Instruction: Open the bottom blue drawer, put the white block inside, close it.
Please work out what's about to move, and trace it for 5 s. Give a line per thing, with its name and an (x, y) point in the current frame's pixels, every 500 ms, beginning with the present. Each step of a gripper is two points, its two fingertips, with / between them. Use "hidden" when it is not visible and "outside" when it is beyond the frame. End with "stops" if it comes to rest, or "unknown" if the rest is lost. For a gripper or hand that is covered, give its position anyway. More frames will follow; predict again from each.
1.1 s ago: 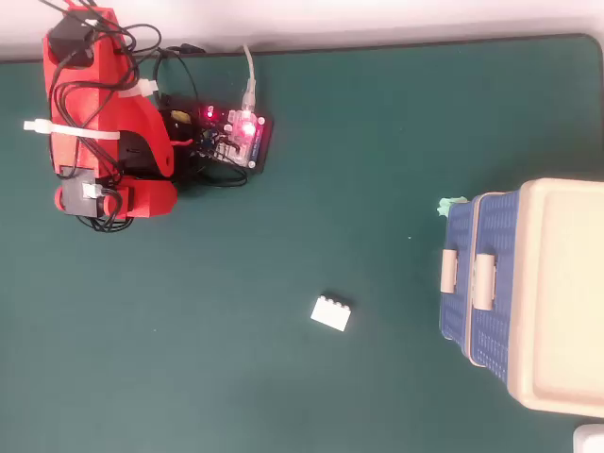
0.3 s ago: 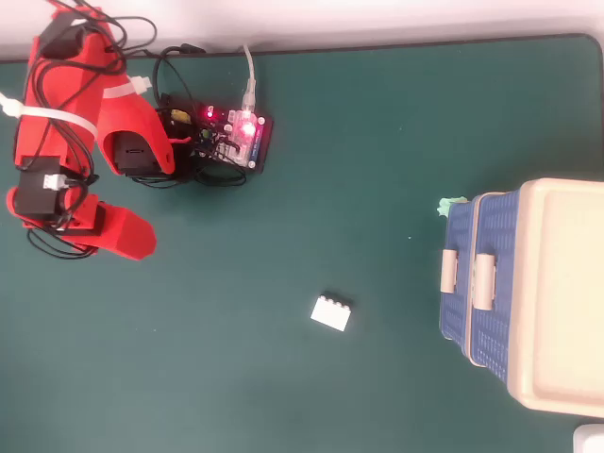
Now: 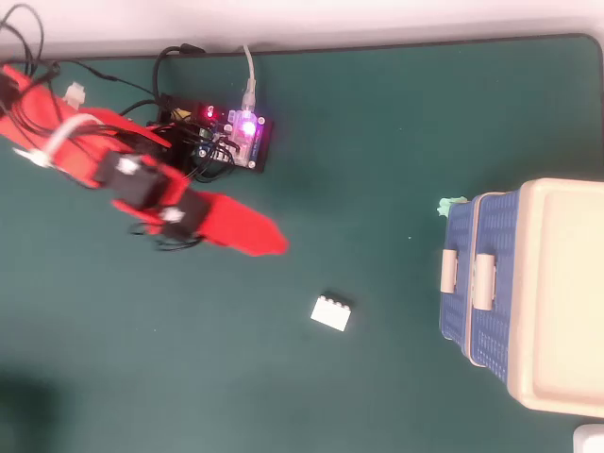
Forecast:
blue drawer with beige handle: (498, 277) (498, 277) (498, 277) (480, 275) (462, 273) (444, 271) stops
gripper: (275, 228)/(288, 243) (385, 259)/(386, 263) (439, 281)/(437, 284) (454, 272)/(454, 275) (458, 271)/(459, 273) (380, 250)/(382, 253) (335, 253)/(337, 260) (272, 261)/(258, 291) (331, 293)/(307, 313) (351, 285)/(333, 305) (348, 296)/(339, 308)

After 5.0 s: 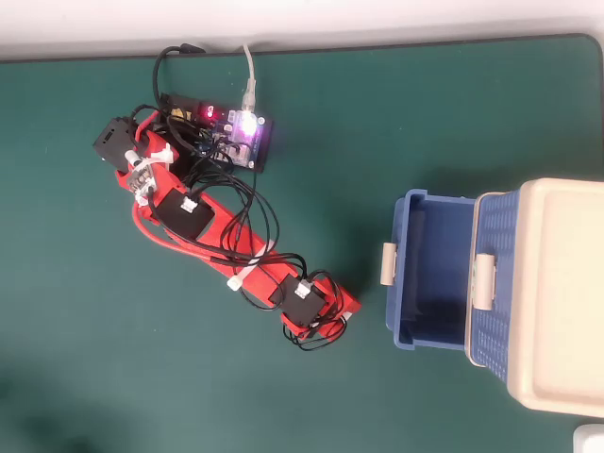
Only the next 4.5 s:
white block: (334, 310) (289, 322) (383, 297) (432, 292) (462, 293) hidden hidden hidden hidden hidden
blue drawer with beige handle: (444, 271) (444, 271) (444, 271) (444, 271) (444, 271) (474, 275) (498, 277) stops
gripper: (348, 296)/(339, 308) (306, 306)/(297, 321) (386, 297)/(395, 313) (407, 268)/(424, 289) (337, 244)/(353, 273) (369, 250)/(386, 274) (421, 246)/(440, 269) (304, 262)/(313, 295) (183, 235)/(151, 245) (195, 198)/(166, 198)

